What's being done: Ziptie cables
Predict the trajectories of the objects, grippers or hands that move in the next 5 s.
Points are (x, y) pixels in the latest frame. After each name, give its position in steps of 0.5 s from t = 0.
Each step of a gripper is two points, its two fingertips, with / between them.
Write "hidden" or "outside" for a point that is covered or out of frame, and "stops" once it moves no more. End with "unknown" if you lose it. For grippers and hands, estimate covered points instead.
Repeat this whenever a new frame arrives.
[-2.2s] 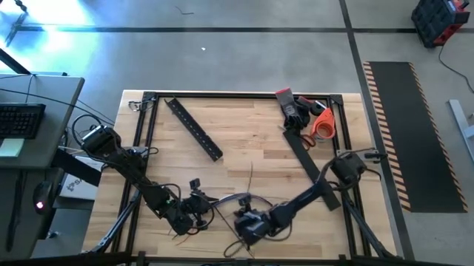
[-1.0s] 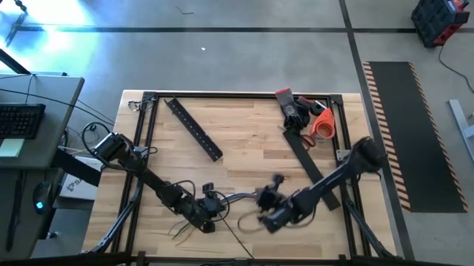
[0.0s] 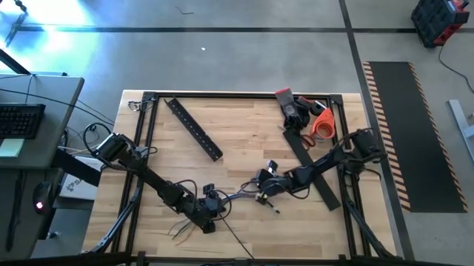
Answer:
black zip tie: (249, 187) (241, 180) (241, 180) (241, 180) (244, 180) (246, 181) (247, 181) (245, 183) (243, 185) stops
robot's left gripper: (226, 210)/(226, 210) (226, 210)/(226, 210) (224, 208)/(224, 208) (224, 204)/(224, 204) (232, 214)/(232, 214) (240, 215)/(240, 215) (245, 222)/(245, 222) (232, 211)/(232, 211) (232, 210)/(232, 210) (234, 208)/(234, 208) (241, 211)/(241, 211)
robot's right gripper: (251, 180)/(251, 180) (248, 170)/(248, 170) (249, 172)/(249, 172) (249, 171)/(249, 171) (248, 172)/(248, 172) (248, 171)/(248, 171) (248, 178)/(248, 171) (238, 212)/(238, 205) (244, 220)/(243, 216) (253, 219)/(253, 214) (257, 219)/(257, 214)

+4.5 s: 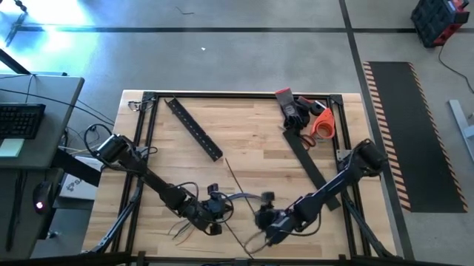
black zip tie: (240, 187) (240, 187) (240, 186) (240, 186) (240, 186) (240, 187) (242, 187) (247, 188) (255, 187) (261, 187) (267, 191)
robot's left gripper: (234, 208)/(234, 208) (241, 211)/(241, 211) (242, 213)/(242, 213) (236, 228)/(236, 228) (236, 227)/(236, 228) (236, 227)/(236, 227) (237, 227)/(237, 227) (237, 226)/(237, 226) (241, 215)/(240, 220) (245, 214)/(245, 220) (241, 216)/(241, 217)

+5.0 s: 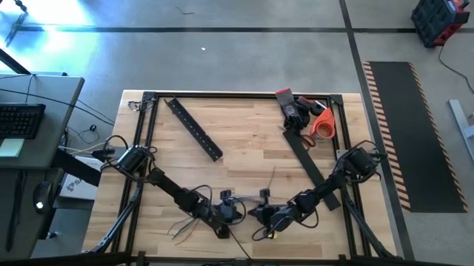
black zip tie: (267, 191) (265, 192) (264, 193) (270, 197) (271, 201) (266, 203) (265, 203) (265, 203) (258, 201) (253, 198) (253, 195)
robot's left gripper: (241, 216)/(241, 217) (241, 218)/(241, 218) (245, 220)/(245, 220) (246, 219)/(246, 224) (253, 204)/(252, 209) (265, 204)/(265, 204) (265, 205)/(265, 205) (269, 206)/(269, 206) (259, 202)/(259, 202) (253, 198)/(253, 198) (242, 199)/(242, 201)
robot's right gripper: (247, 213)/(247, 213) (247, 221)/(245, 214) (247, 221)/(246, 217) (252, 218)/(252, 218) (256, 224)/(256, 224) (258, 231)/(258, 231) (257, 230)/(257, 230) (257, 231)/(257, 231) (249, 229)/(249, 229) (247, 222)/(247, 222) (248, 218)/(248, 218)

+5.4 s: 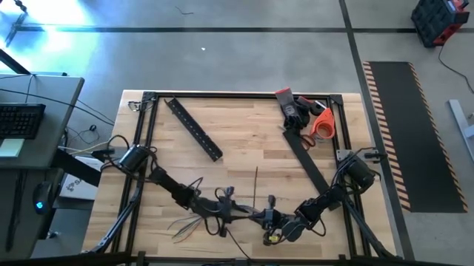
black zip tie: (255, 194) (257, 194) (257, 195) (256, 195) (257, 194) (258, 194) (258, 194) (258, 194) (259, 194) (258, 200) (257, 206)
robot's left gripper: (249, 213)/(249, 216) (257, 217)/(256, 221) (256, 218)/(256, 218) (256, 219)/(256, 219) stops
robot's right gripper: (248, 217)/(248, 217) (247, 217)/(247, 217) (247, 217)/(247, 217) (247, 218)/(247, 218) (252, 229)/(253, 220) (265, 195)/(268, 189) (260, 178)/(266, 172) (259, 183)/(262, 178) (261, 183)/(261, 183) (258, 192)/(258, 192) (257, 202)/(257, 202)

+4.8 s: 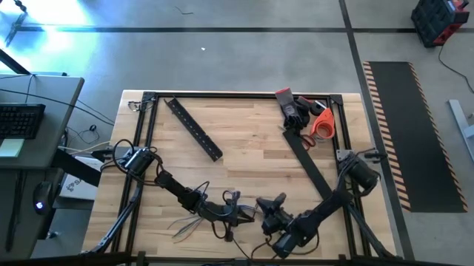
robot's right gripper: (257, 199)/(257, 199) (257, 203)/(257, 203) (256, 206)/(256, 206) (256, 209)/(256, 209) (254, 211)/(254, 211) (251, 213)/(251, 213) (251, 216)/(251, 216) (251, 218)/(251, 218) (253, 216)/(253, 215) (254, 214)/(253, 211) (255, 210)/(255, 210)

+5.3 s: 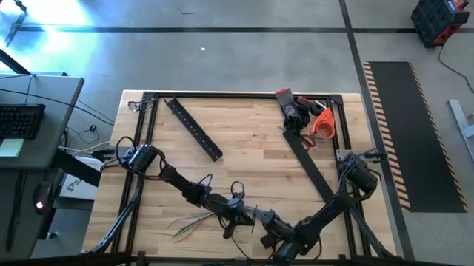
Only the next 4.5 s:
robot's right gripper: (254, 212)/(254, 212) (253, 219)/(253, 219) (253, 218)/(252, 215) (261, 227)/(262, 214) (259, 238)/(263, 228) (273, 236)/(277, 228) (278, 212)/(279, 207) (275, 208)/(276, 199) (262, 233)/(267, 226) (254, 225)/(260, 218)

